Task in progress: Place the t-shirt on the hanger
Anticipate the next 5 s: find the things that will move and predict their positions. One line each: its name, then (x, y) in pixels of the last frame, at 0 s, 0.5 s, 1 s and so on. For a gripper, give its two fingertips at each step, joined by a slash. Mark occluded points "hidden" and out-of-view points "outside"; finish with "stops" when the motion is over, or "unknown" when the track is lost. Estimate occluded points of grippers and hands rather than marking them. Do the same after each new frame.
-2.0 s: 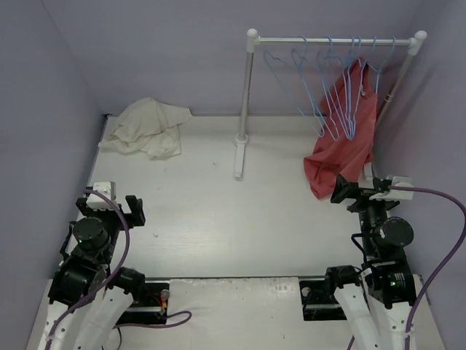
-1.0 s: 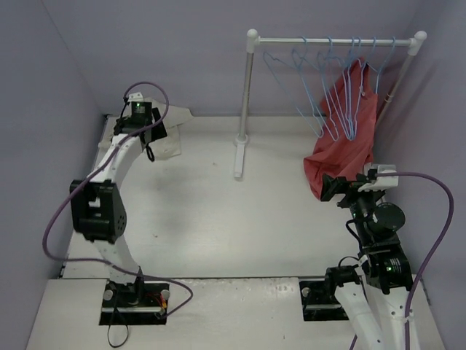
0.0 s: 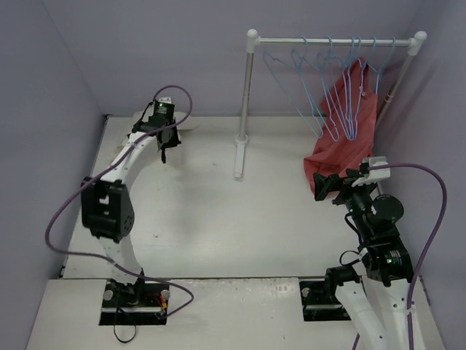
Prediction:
white t-shirt: (149, 136) (151, 138) (153, 141) (154, 143) (156, 145) (158, 147) (160, 149) (161, 151) (163, 153) (165, 156) (166, 158)
robot's left gripper: (173, 144)/(174, 144) (195, 198)/(209, 200) (148, 200)/(165, 196) (125, 214)/(143, 208) (124, 214)/(142, 208) (124, 214)/(142, 208) (137, 214)/(154, 209) (149, 213)/(164, 207) (157, 217)/(171, 208) (165, 226)/(176, 218) (169, 206)/(169, 206)
robot's right gripper: (314, 173)/(346, 168) (301, 168)/(330, 161) (225, 197)/(241, 183) (197, 240)/(205, 222) (188, 245)/(197, 224) (188, 235)/(192, 227) (202, 219)/(203, 217) (217, 225)/(218, 223) (217, 226)/(218, 225) (218, 227)/(219, 225) (219, 220)/(221, 218)

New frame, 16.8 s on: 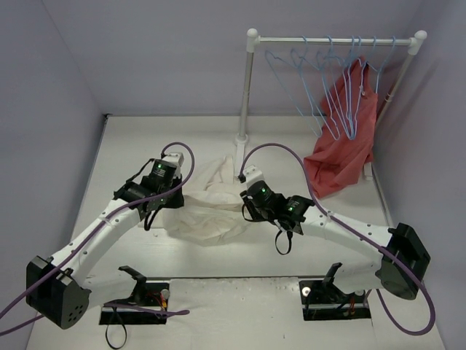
white t-shirt: (207, 208) (207, 208) (207, 208) (207, 208) (207, 208) (207, 208) (207, 208) (207, 208) (205, 207) (204, 201) (203, 199)
blue wire hanger: (296, 85) (296, 85) (296, 85) (296, 85) (296, 85) (297, 84) (302, 81) (304, 98) (271, 148) (246, 170) (240, 178)
robot's left gripper: (181, 200)/(182, 200) (188, 196)/(189, 196) (187, 195)/(188, 196) (188, 196)/(189, 196) (187, 197)/(189, 197) (187, 197)/(188, 197) (187, 197)/(188, 198) (187, 197)/(188, 198) (185, 192)/(186, 192) (178, 152)/(179, 153) (182, 153)/(183, 153)
robot's right gripper: (252, 208)/(259, 203) (242, 165)/(262, 153) (295, 113)/(317, 105) (305, 119)/(322, 112) (306, 118)/(315, 115) (308, 114)/(310, 113) (311, 107)/(313, 106) (316, 130)/(318, 130) (289, 175)/(291, 174) (269, 197)/(271, 195) (267, 202)/(268, 201)

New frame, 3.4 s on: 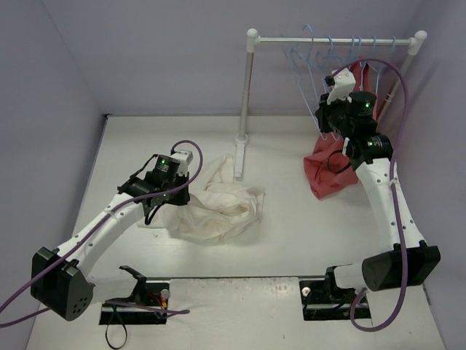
white t-shirt: (207, 208) (206, 207) (204, 203) (203, 199) (202, 199) (203, 199) (204, 194) (202, 187) (203, 191) (202, 185) (202, 173)
blue wire hanger: (306, 79) (285, 139) (248, 167) (241, 176) (235, 181) (226, 180) (215, 170) (208, 159) (208, 160) (203, 147) (200, 129)
robot's left gripper: (187, 197)/(188, 198) (186, 195)/(187, 196) (181, 162)/(182, 162) (181, 150)/(182, 150) (183, 151)/(184, 152) (187, 157)/(188, 158) (184, 138)/(185, 139) (157, 128)/(159, 128) (171, 136)/(173, 136) (175, 130)/(177, 131) (181, 117)/(182, 118)
robot's right gripper: (317, 113)/(319, 112) (301, 166)/(303, 165) (270, 193)/(272, 192) (268, 200)/(270, 199) (265, 206)/(266, 205) (259, 206)/(260, 205) (250, 187)/(251, 185) (253, 181)/(254, 179) (252, 180)/(253, 178) (249, 164)/(250, 162) (244, 152)/(245, 150)

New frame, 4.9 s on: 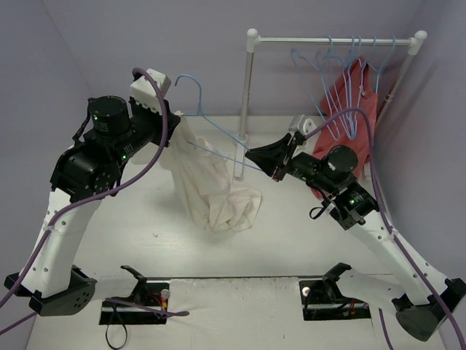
white t-shirt: (202, 175) (202, 166) (198, 164) (194, 163) (190, 166) (185, 174) (180, 180) (179, 187) (182, 195) (197, 180) (221, 165)
blue wire hanger: (201, 131) (197, 122) (194, 123) (190, 125) (187, 130) (183, 139) (180, 149) (178, 157) (184, 166) (215, 138) (234, 117)
robot's left gripper: (178, 118)/(179, 118) (186, 107)/(188, 108) (188, 105)/(201, 116) (156, 104)/(176, 121) (140, 99)/(156, 116) (155, 123)/(158, 128) (165, 134)/(167, 138) (178, 143)/(179, 145) (180, 162)/(180, 163) (215, 125)/(216, 127) (209, 122)/(210, 123)
robot's right gripper: (246, 153)/(247, 151) (239, 146)/(240, 144) (236, 143)/(237, 141) (233, 143)/(234, 141) (228, 151)/(229, 149) (228, 156)/(229, 154) (227, 160)/(228, 158) (226, 164)/(226, 161) (229, 168)/(236, 156) (270, 156)/(288, 147) (274, 161)/(292, 153)

